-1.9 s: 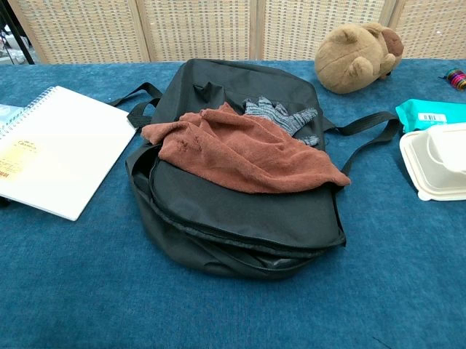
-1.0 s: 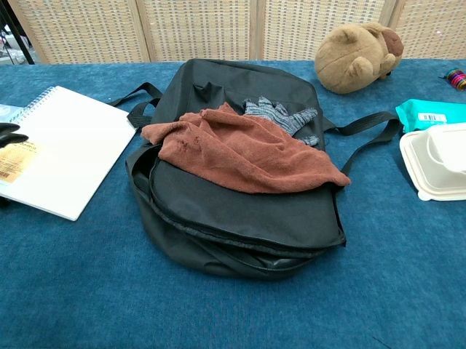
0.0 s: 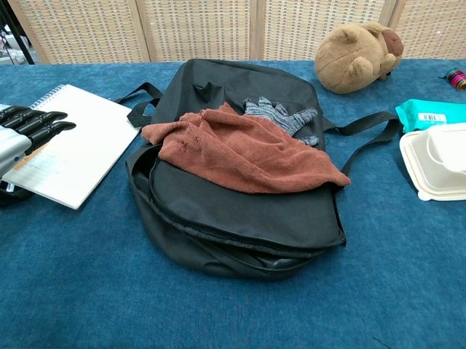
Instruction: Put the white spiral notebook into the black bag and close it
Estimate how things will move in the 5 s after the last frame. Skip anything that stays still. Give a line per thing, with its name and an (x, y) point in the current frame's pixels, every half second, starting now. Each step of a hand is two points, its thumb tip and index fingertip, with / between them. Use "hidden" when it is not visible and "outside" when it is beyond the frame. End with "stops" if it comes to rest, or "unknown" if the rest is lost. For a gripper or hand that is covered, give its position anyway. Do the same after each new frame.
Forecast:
white spiral notebook: (62, 144) (65, 134) (62, 111) (62, 83) (63, 74) (57, 73) (54, 73) (53, 73) (51, 73) (53, 65) (67, 48)
rust-red towel: (244, 151) (244, 151) (244, 151) (244, 151) (244, 151) (244, 151) (244, 152) (244, 153) (243, 152) (243, 147) (242, 141)
left robot hand: (38, 188)/(75, 126) (37, 163)/(54, 142) (39, 119)/(45, 109) (40, 71)/(45, 55) (27, 48)/(30, 25) (15, 47)/(17, 20) (10, 47)/(12, 20) (9, 48)/(10, 21) (5, 49)/(7, 21) outside outside
right robot hand: outside outside outside (423, 225)/(358, 147) (326, 254)/(273, 192) (269, 250)/(229, 193) (255, 259)/(218, 203) (251, 261)/(226, 220) (251, 232)/(238, 215) (250, 183)/(242, 175) (257, 130)/(251, 121)

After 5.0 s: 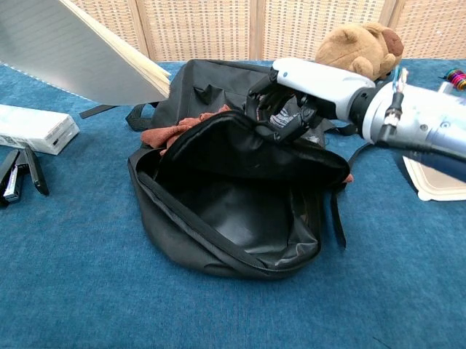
white spiral notebook: (67, 48) (66, 58) (82, 86) (138, 105) (164, 149) (204, 168) (229, 176) (234, 170) (238, 166) (239, 159) (240, 157)
black backpack: (234, 169) (235, 167) (235, 167) (235, 167) (235, 167) (239, 163) (243, 157) (245, 151) stops
rust-red towel: (242, 141) (243, 137) (244, 136) (244, 136) (244, 135) (246, 132) (250, 127) (253, 122) (253, 118) (253, 115) (253, 113)
grey knit gloves: (280, 124) hidden hidden hidden hidden hidden (290, 114) (292, 110) (292, 107) stops
left robot hand: outside outside outside outside (91, 114)/(91, 86) (144, 167)/(149, 151) (180, 197)/(188, 188) (197, 199)/(205, 191) (210, 197)/(219, 191) (219, 191)/(229, 183) (221, 191)/(230, 184)
right robot hand: (257, 130)/(251, 121) (280, 113)/(275, 104) (277, 113)/(272, 103) (272, 115)/(267, 106) (269, 107)/(264, 98) (268, 109)/(262, 100) (266, 112)/(261, 104) (263, 116)/(259, 107) (258, 108)/(254, 99) (260, 107)/(255, 97) (266, 104)/(260, 95)

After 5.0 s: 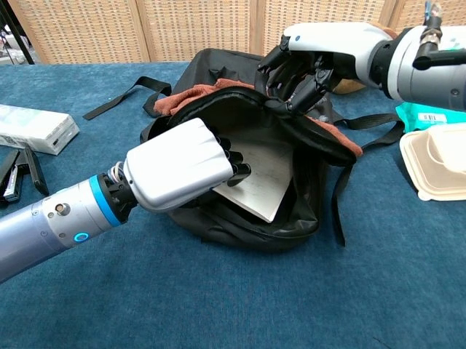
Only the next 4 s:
white spiral notebook: (240, 157) (242, 145) (245, 142) (243, 141) (238, 146) (235, 151) (235, 151) (235, 151) hidden
rust-red towel: (253, 113) (255, 108) (256, 103) (255, 103) (254, 109) (254, 117) (255, 124) (253, 135) (253, 135)
left robot hand: (221, 191)/(230, 184) (224, 178)/(236, 168) (229, 175)/(241, 166) (226, 175)/(251, 153) (209, 190)/(253, 147) (171, 214)/(228, 164) (119, 194)/(173, 139) (70, 141)/(112, 78) outside
right robot hand: (266, 104)/(260, 95) (264, 105)/(258, 95) (265, 104)/(259, 93) (269, 103)/(263, 93) (274, 104)/(268, 94) (286, 107)/(280, 97) (292, 118)/(286, 108) (295, 177)/(259, 109) (340, 176)/(286, 79)

